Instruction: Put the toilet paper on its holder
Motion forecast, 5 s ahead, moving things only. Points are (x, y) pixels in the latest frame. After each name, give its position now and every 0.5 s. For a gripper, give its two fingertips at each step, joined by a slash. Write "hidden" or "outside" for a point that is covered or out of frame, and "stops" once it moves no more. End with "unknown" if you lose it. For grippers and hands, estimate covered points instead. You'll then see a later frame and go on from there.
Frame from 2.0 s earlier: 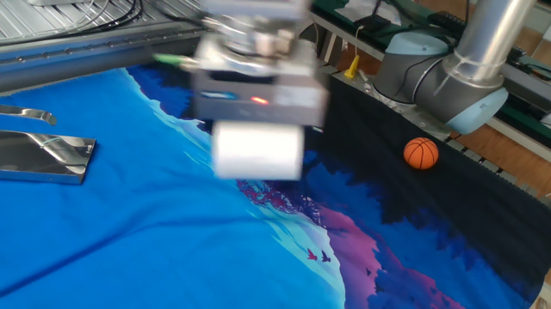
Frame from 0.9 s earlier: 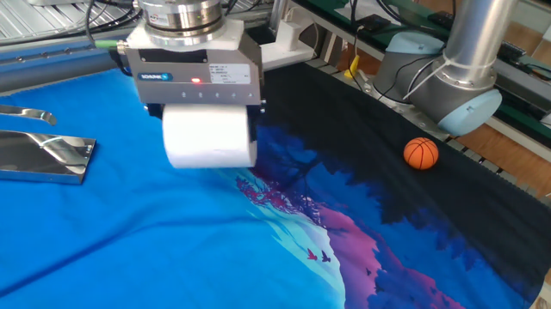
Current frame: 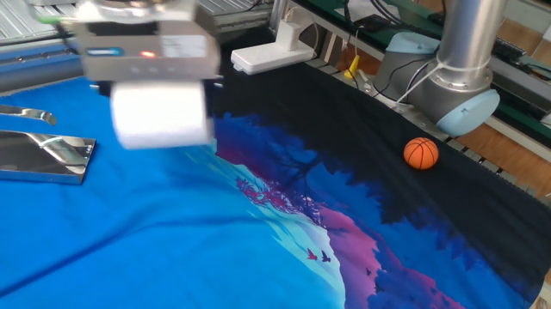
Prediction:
white toilet paper roll: (162, 114) (125, 113) (109, 117) (119, 116) (111, 119) (95, 126) (90, 129) (87, 130) (83, 130) (70, 131) (60, 130)
robot gripper: (112, 115)/(209, 117) (73, 116)/(173, 117) (56, 121)/(157, 122) (65, 121)/(164, 122) (58, 124)/(157, 125) (41, 130)/(142, 132) (36, 132)/(137, 134) (33, 134)/(133, 135) (29, 134)/(130, 134) (15, 135)/(117, 136) (6, 134)/(107, 138)

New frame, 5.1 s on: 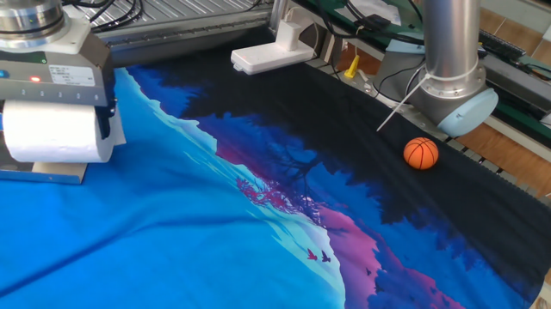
white toilet paper roll: (59, 130) (52, 129) (45, 125) (39, 122) (37, 124) (35, 125) (35, 123) (33, 121) (27, 121) (22, 121) (16, 122)
robot gripper: (4, 133)/(105, 138) (0, 130)/(98, 139) (0, 126)/(91, 134) (0, 122)/(86, 130) (0, 124)/(86, 131) (0, 126)/(84, 132) (0, 124)/(84, 130) (0, 122)/(81, 128) (0, 122)/(71, 129) (0, 123)/(62, 130) (0, 123)/(55, 132)

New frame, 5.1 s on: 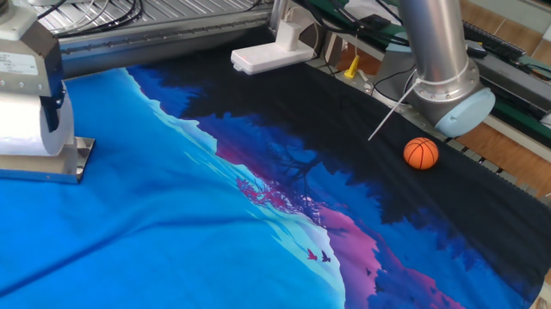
white toilet paper roll: (15, 123) (12, 118) (8, 115) (6, 114) (3, 112) (2, 108) stops
chrome toilet paper holder: (34, 149) (34, 149) (34, 149) (32, 149) (28, 147) (25, 145) (24, 141) stops
robot gripper: (0, 124)/(53, 132) (0, 119)/(45, 127) (0, 115)/(36, 123) (0, 114)/(30, 122) (0, 113)/(22, 121) (0, 109)/(18, 115) (0, 102)/(16, 108) (0, 97)/(13, 102) (0, 98)/(12, 103) (0, 101)/(11, 105) (0, 103)/(11, 108)

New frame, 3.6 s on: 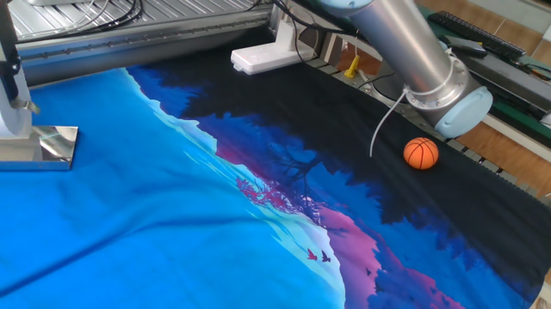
robot gripper: (0, 96)/(12, 100) (0, 99)/(12, 103) (0, 101)/(11, 106) (0, 104)/(11, 109) (0, 106)/(11, 111) (0, 108)/(10, 114) (0, 111)/(10, 117) (0, 113)/(9, 119) (0, 116)/(9, 122) (0, 118)/(9, 125) (0, 121)/(8, 127)

